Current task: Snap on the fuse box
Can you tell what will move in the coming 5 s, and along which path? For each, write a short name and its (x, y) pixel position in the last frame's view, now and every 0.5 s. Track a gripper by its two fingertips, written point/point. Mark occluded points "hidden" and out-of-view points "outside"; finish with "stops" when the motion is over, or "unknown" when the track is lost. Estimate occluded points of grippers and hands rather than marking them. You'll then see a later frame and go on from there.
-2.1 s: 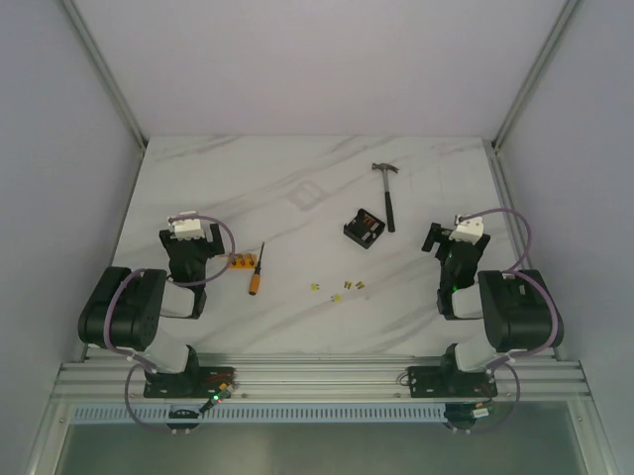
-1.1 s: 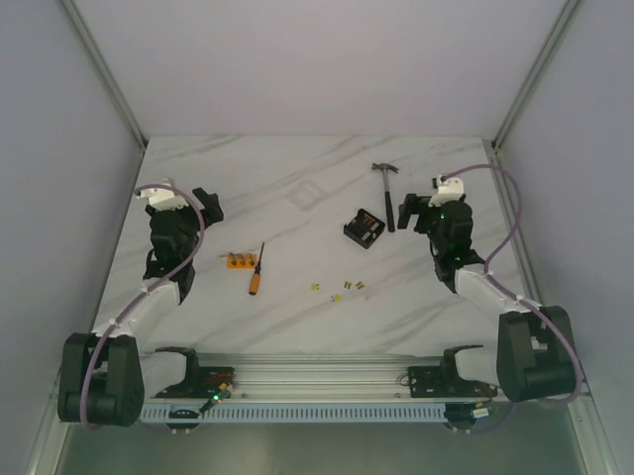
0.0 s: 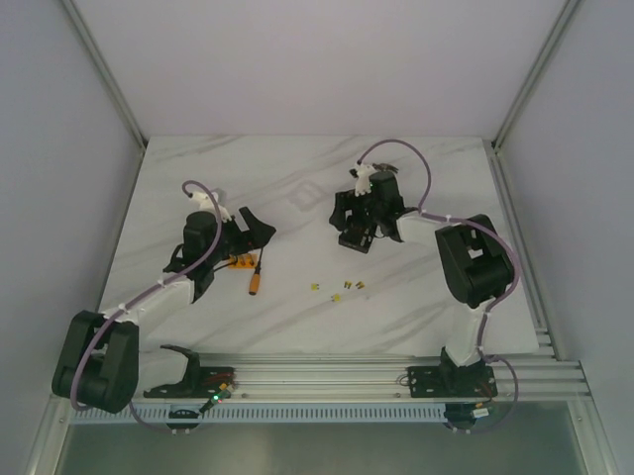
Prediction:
black fuse box: (358, 235) (352, 247) stops
robot's left gripper: (250, 234)/(273, 228) (265, 242)/(289, 238) (266, 251)/(289, 246) (265, 260)/(287, 254) stops
robot's right gripper: (331, 220)/(353, 213) (333, 233)/(358, 223) (353, 265)/(374, 259) (355, 287)/(376, 279) (367, 282)/(387, 276) (358, 286)/(378, 279) (374, 282)/(398, 275) (356, 269)/(378, 266) (359, 277)/(371, 276) (359, 281)/(369, 280) (359, 280)/(367, 279)

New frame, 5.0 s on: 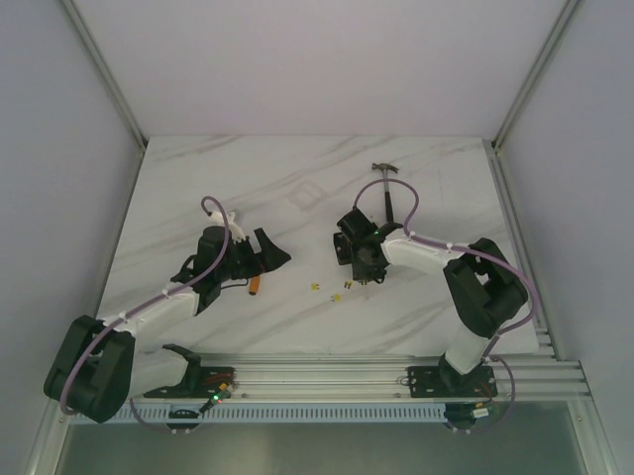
small yellow blade fuse: (363, 282) (356, 277) hidden hidden hidden hidden hidden hidden (222, 282) (224, 283) (228, 281)
robot's left gripper: (266, 263)/(289, 256) (276, 263)/(298, 258) (287, 251)/(305, 252) (305, 253)/(316, 256) (268, 243)/(290, 242) (218, 266)/(240, 255) (208, 287)/(226, 278) (213, 284)/(226, 279) (213, 283)/(227, 278) (222, 284)/(234, 280) (219, 280)/(236, 276)
robot's right gripper: (359, 280)/(367, 279) (353, 273)/(359, 273) (334, 250)/(340, 250) (326, 242)/(329, 242) (324, 252)/(334, 252) (329, 253)/(354, 247) (338, 261)/(368, 251) (343, 258)/(373, 249) stops

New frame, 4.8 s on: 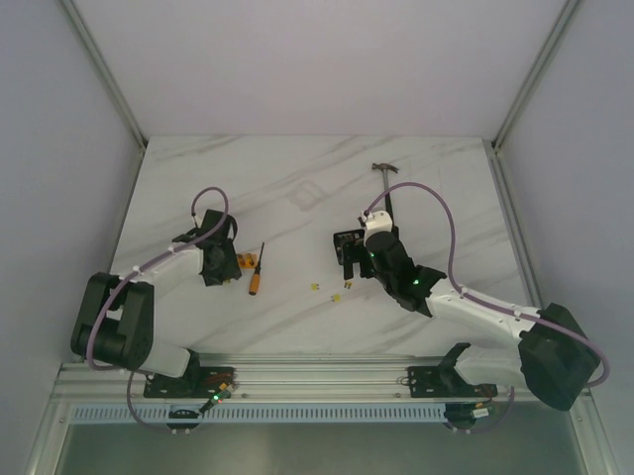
robot's left gripper: (220, 282)/(235, 278) (222, 280)/(236, 277) (227, 282)/(241, 278) (229, 282)/(238, 277) (231, 281)/(237, 278) (233, 284)/(238, 282) (244, 272)/(250, 268) (228, 282)/(242, 277) (231, 281)/(243, 278) (233, 281)/(243, 278) (236, 281)/(242, 279)

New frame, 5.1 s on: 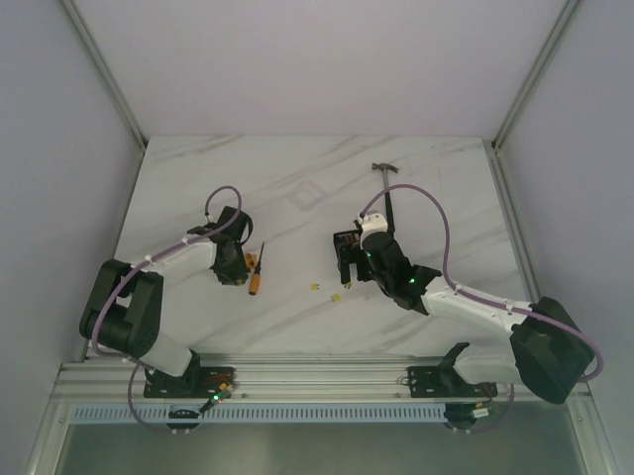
robot's left gripper: (236, 282)/(241, 281) (236, 273)/(243, 270) (235, 291)/(246, 288) (236, 290)/(246, 287) (237, 288)/(246, 286) (239, 287)/(245, 285) (242, 278)/(248, 276) (281, 269)/(286, 268) (303, 271)/(308, 270) (310, 267)/(314, 265) (311, 265)/(316, 265)
robot's right gripper: (340, 264)/(370, 254) (339, 264)/(369, 255) (338, 265)/(368, 255) (338, 265)/(368, 255) (338, 265)/(368, 255) (338, 265)/(368, 255) (338, 265)/(368, 255) (337, 266)/(367, 256) (330, 265)/(359, 255) (327, 265)/(352, 258) (322, 248)/(338, 245)

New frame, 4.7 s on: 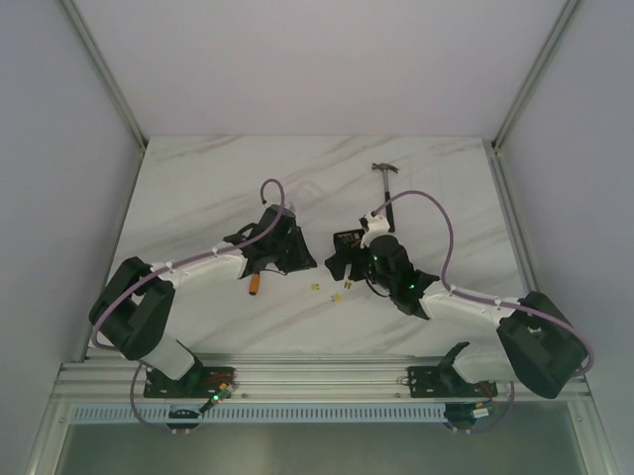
small yellow blade fuse: hidden hidden hidden hidden hidden (332, 240) (340, 232) (342, 229) (344, 228) hidden hidden
robot's left gripper: (310, 266)/(315, 265) (312, 264)/(317, 264) (313, 265)/(318, 265) (315, 266)/(320, 267) (306, 247)/(320, 247) (318, 231)/(326, 228) (333, 232)/(339, 230) (342, 231)/(344, 231) (343, 229)/(343, 229) (331, 229)/(332, 229) (301, 248)/(302, 248)
robot's right gripper: (327, 261)/(348, 256) (322, 249)/(335, 248) (319, 258)/(326, 258) (319, 259)/(319, 259) (324, 250)/(324, 250) (339, 231)/(339, 231) (345, 225)/(345, 225) (347, 225)/(347, 225) (347, 225)/(347, 225) (343, 229)/(346, 229) (371, 235)/(381, 238)

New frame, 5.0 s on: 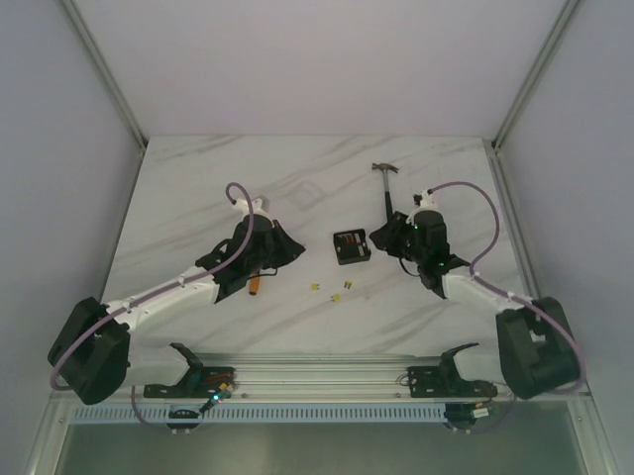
black fuse box: (351, 247) (347, 247) (343, 248) (338, 249) (334, 250) (324, 253) (318, 255) (317, 256) (313, 261) stops
robot's left gripper: (302, 248)/(302, 248) (302, 249)/(302, 249) (303, 248)/(304, 248) (317, 237)/(317, 237) (323, 238)/(323, 238) (314, 243)/(314, 243) (309, 242)/(310, 242) (309, 242)/(309, 242) (308, 243)/(308, 243) (301, 251)/(302, 252) (302, 249)/(302, 249)
robot's right gripper: (371, 235)/(381, 237) (360, 248)/(373, 251) (338, 258)/(352, 260) (357, 242)/(371, 244) (354, 243)/(366, 243) (336, 250)/(346, 249) (333, 253)/(343, 251) (332, 246)/(340, 246) (327, 250)/(332, 250) (325, 249)/(334, 248) (359, 235)/(379, 232)

